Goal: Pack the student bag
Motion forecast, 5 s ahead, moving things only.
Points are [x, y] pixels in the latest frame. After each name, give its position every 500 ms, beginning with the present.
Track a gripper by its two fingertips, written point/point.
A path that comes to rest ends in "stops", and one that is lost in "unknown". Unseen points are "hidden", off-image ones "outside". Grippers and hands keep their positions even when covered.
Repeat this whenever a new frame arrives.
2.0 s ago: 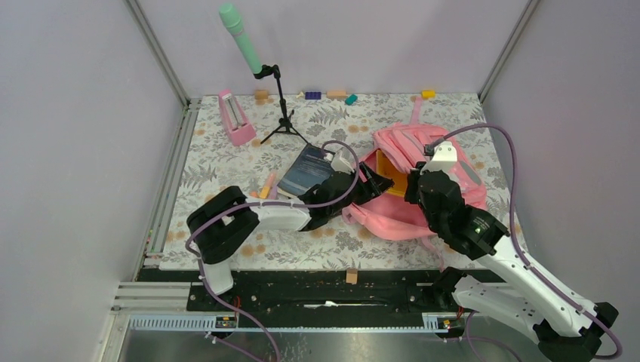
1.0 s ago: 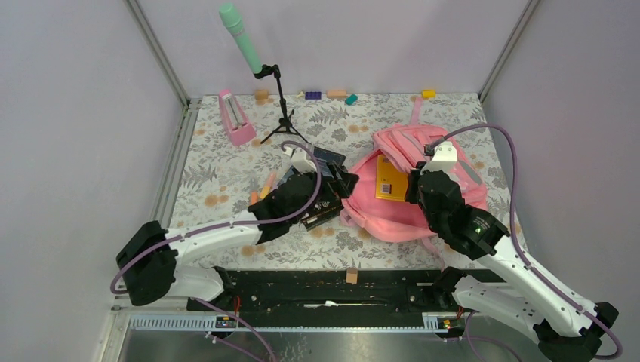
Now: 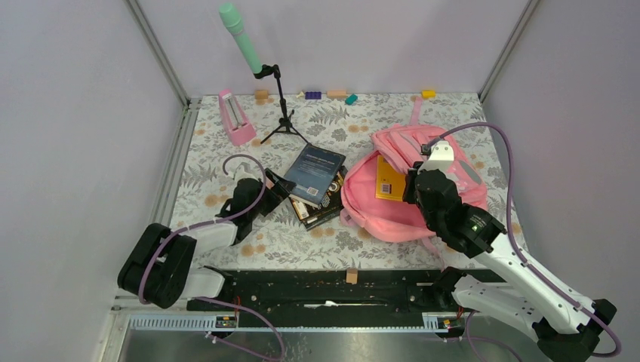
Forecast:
pink backpack: [416, 183] [416, 183] [416, 183] [416, 183] [416, 183] [416, 183] [416, 183] [416, 183] [419, 184] [426, 185] [432, 186]
blue book: [313, 174] [313, 174] [313, 174] [311, 174] [301, 176] [295, 177] [300, 186] [308, 196] [315, 198] [324, 197] [331, 199]
robot's left gripper: [278, 199]/[294, 184] [286, 195]/[295, 184] [285, 193]/[292, 185] [284, 188]/[287, 185] [272, 188]/[275, 186] [269, 186]/[271, 185] [274, 190]/[276, 190] [277, 189]/[280, 189] [285, 189]/[287, 188] [298, 185]/[299, 185] [308, 186]/[311, 185]

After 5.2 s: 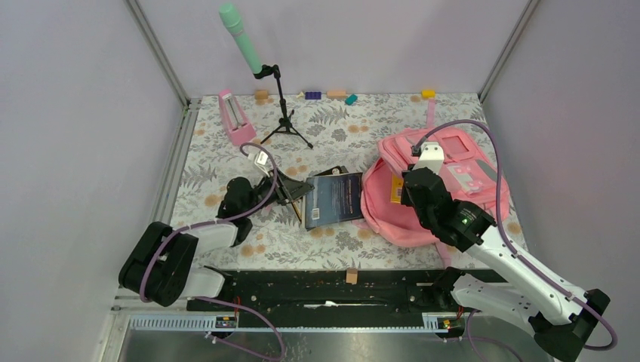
blue book: [333, 200] [329, 196] [330, 196] [344, 194] [363, 189] [380, 191] [393, 196] [397, 201] stops
robot's left gripper: [311, 187]/[314, 186] [309, 185]/[310, 185] [300, 178]/[301, 178] [319, 185]/[320, 184] [340, 174]/[341, 173] [356, 169]/[358, 169] [374, 176]/[376, 176] [375, 179]/[386, 178] [365, 180]/[385, 180] [335, 179]/[356, 180] [295, 194]/[314, 186]

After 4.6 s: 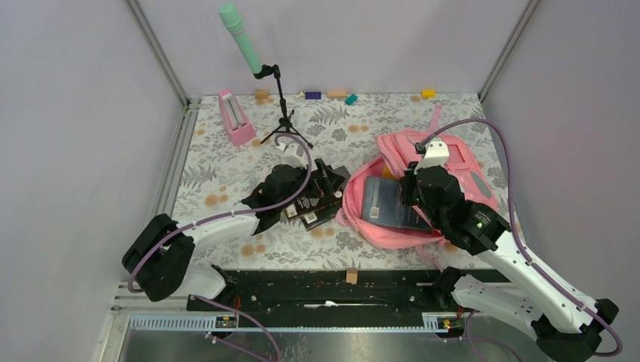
black book with gold illustrations: [311, 193] [310, 193] [309, 192] [309, 192] [309, 192] [309, 191] [309, 188] [308, 189] [308, 173] [331, 182] [356, 188]
robot's left gripper: [323, 180]/[344, 178] [286, 199]/[304, 189] [277, 214]/[293, 202] [288, 215]/[302, 203] [293, 212]/[302, 203] [295, 212]/[298, 209] [294, 203]/[296, 202] [292, 204]/[293, 203] [289, 190]/[290, 189] [308, 196]/[309, 196] [333, 201]/[335, 201]

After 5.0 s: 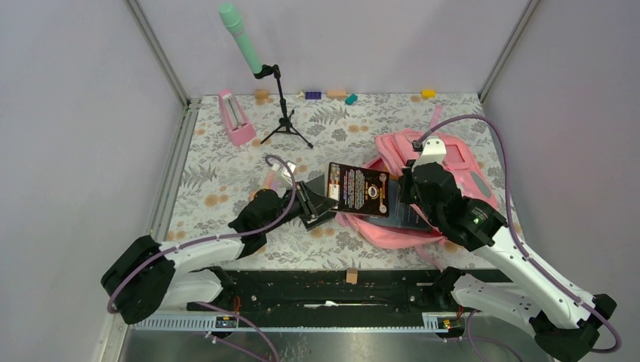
black book with gold illustrations: [358, 189] [377, 184] [390, 186] [403, 187] [402, 199] [401, 211] hidden hidden hidden hidden hidden
robot's left gripper: [335, 201]/[337, 200] [356, 193]/[358, 193] [380, 192]/[382, 192] [385, 194]/[390, 194] [367, 192]/[388, 192] [350, 188]/[373, 189] [306, 191]/[329, 188] [280, 164]/[305, 165] [287, 180]/[310, 182] [294, 184]/[317, 187] [298, 193]/[320, 195]
robot's right gripper: [400, 178]/[400, 178] [401, 178]/[401, 178] [401, 178]/[401, 178] [402, 178]/[402, 178] [403, 179]/[403, 179] [403, 179]/[403, 179] [402, 178]/[402, 178] [384, 189]/[413, 186] [330, 220]/[356, 216] [310, 222]/[331, 224] [329, 233]/[351, 237]

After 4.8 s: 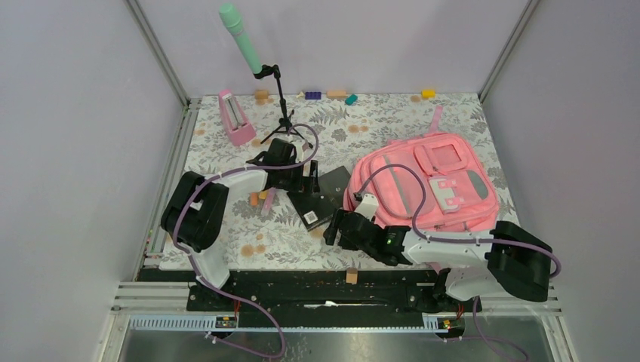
plain dark book with barcode: [323, 198] [324, 202] [325, 204] [325, 204] [320, 207] [311, 214] [311, 215] [312, 214] [307, 214] [301, 214] [308, 223]
robot's left gripper: [297, 188]/[320, 191] [296, 218]/[319, 220] [288, 220]/[312, 221] [296, 209]/[315, 209] [297, 223]/[307, 222] [290, 239]/[307, 235] [285, 228]/[302, 221] [290, 224]/[299, 220] [286, 228]/[295, 224] [281, 228]/[291, 225] [279, 227]/[291, 224]
robot's right gripper: [325, 233]/[346, 236] [328, 233]/[350, 237] [315, 230]/[337, 234] [316, 230]/[338, 235] [319, 233]/[342, 234] [315, 229]/[340, 230] [319, 224]/[343, 225] [315, 220]/[336, 220] [315, 221]/[330, 222] [320, 221]/[323, 221] [319, 233]/[319, 233]

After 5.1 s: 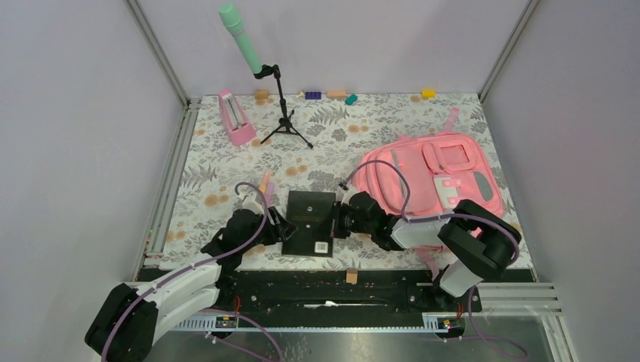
plain dark book with barcode: [309, 224] [319, 229] [317, 227] [316, 225] [314, 222] [313, 217] [315, 214] [318, 212] [355, 188] [404, 163] [423, 188]
robot's left gripper: [284, 229]/[295, 226] [289, 229]/[305, 227] [289, 234]/[306, 226] [294, 227]/[304, 222] [292, 222]/[300, 218] [292, 224]/[299, 221] [302, 230]/[309, 227] [304, 231]/[318, 226] [311, 205]/[328, 207] [344, 176]/[363, 178] [354, 176]/[370, 177]
robot's right gripper: [315, 231]/[315, 231] [317, 214]/[328, 214] [330, 236]/[352, 233] [323, 237]/[341, 236] [326, 236]/[337, 238] [326, 219]/[334, 221] [325, 216]/[331, 216] [329, 215]/[333, 215] [360, 200]/[365, 199] [413, 164]/[419, 165] [434, 195]/[439, 196]

